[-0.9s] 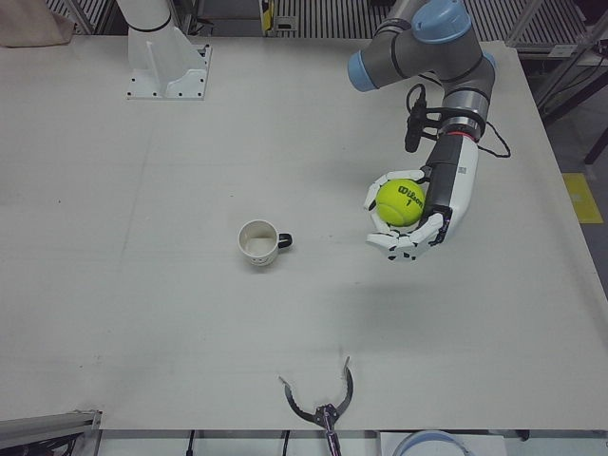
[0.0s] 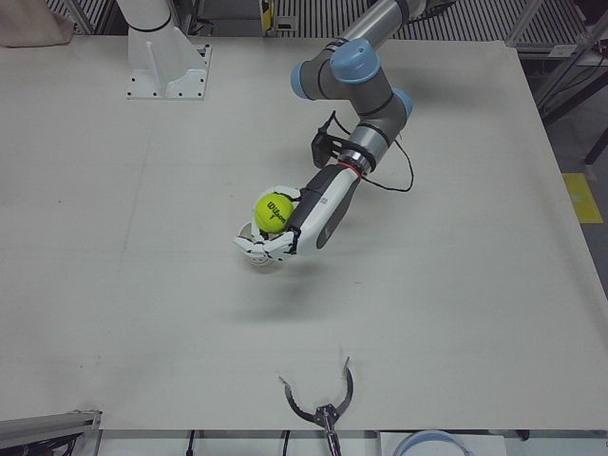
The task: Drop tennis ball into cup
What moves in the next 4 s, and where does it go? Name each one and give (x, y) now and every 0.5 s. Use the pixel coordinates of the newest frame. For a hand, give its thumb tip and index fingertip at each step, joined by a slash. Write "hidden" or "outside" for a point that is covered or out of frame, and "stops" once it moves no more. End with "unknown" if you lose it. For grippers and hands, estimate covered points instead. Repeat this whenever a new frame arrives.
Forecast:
yellow tennis ball: (274, 213) (253, 217) (251, 221) (253, 225) (254, 226) (255, 226) (255, 230) (257, 238) (259, 247)
white five-fingered robot hand: (255, 211)/(235, 240) (236, 210)/(218, 241) (234, 213)/(218, 254) (235, 216)/(221, 268) (235, 217)/(222, 269) (235, 215)/(221, 265) (234, 212)/(220, 262) (235, 215)/(223, 265) (237, 218)/(225, 270)

